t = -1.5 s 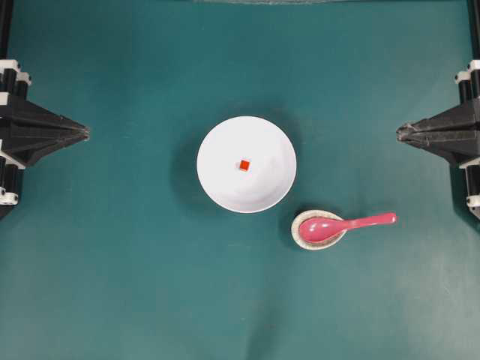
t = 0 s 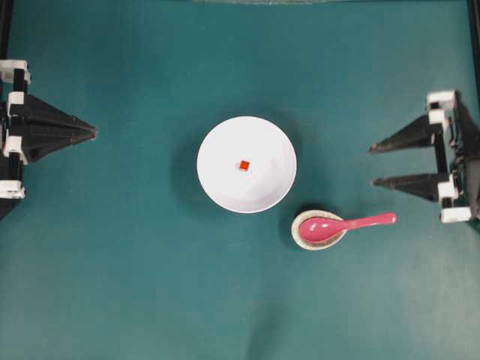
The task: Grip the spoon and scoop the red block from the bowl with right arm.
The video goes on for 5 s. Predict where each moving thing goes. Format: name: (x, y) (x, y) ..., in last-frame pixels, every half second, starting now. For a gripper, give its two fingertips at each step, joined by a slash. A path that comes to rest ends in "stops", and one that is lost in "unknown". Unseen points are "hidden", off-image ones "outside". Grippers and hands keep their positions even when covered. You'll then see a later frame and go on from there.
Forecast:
robot's left gripper: (93, 121)/(93, 129) (93, 115)/(93, 122) stops
robot's right gripper: (379, 192)/(374, 141) (378, 225)/(369, 180) (375, 238)/(366, 194) (374, 239)/(366, 197) (372, 240)/(365, 199) (372, 243)/(365, 202) (370, 244)/(362, 203) (369, 240)/(362, 207) (367, 237)/(362, 210) (365, 238)/(359, 211) (365, 242)/(358, 207)

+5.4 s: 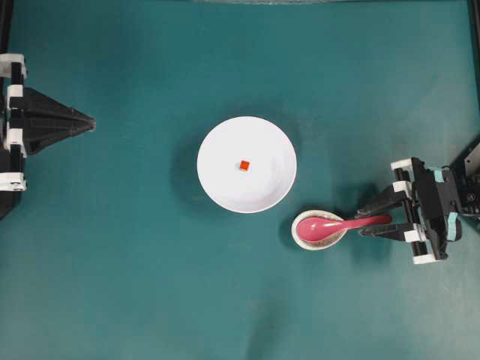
pink-red soup spoon: (339, 227) (339, 226) (339, 226) (338, 227) (333, 221) (323, 199) (309, 167) (295, 142) (284, 151) (278, 159) (277, 162)
robot's right gripper: (367, 242)/(360, 207) (370, 240)/(363, 206) (369, 239)/(362, 207) (369, 236)/(363, 210) (363, 233)/(358, 207) (359, 207)/(355, 178) (344, 155)/(345, 126) (323, 150)/(325, 122) (302, 155)/(305, 127) (296, 161)/(299, 135) (293, 164)/(296, 138)

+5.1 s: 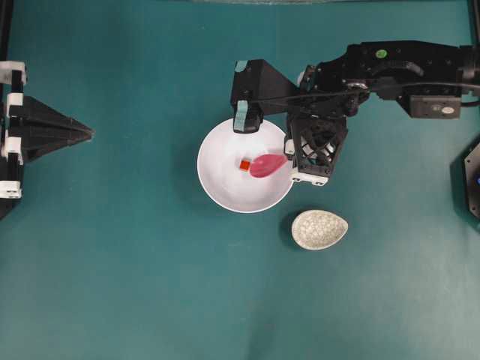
pink-red soup spoon: (277, 163) (271, 164) (258, 161) (244, 158) (239, 155) (249, 155) (252, 155) (257, 157) (259, 157) (260, 151) (264, 151)
small red block: (245, 165) (240, 164) (228, 162) (217, 160) (212, 157) (219, 157) (222, 156) (230, 156) (231, 156) (229, 149) (232, 150)
robot's right gripper: (292, 164)/(295, 138) (283, 164)/(287, 139) (263, 159)/(267, 134) (254, 161)/(257, 135) (253, 158)/(257, 132) (266, 161)/(269, 135) (270, 158)/(274, 132) (285, 168)/(288, 141) (287, 169)/(291, 142) (293, 163)/(295, 133) (299, 163)/(300, 133)

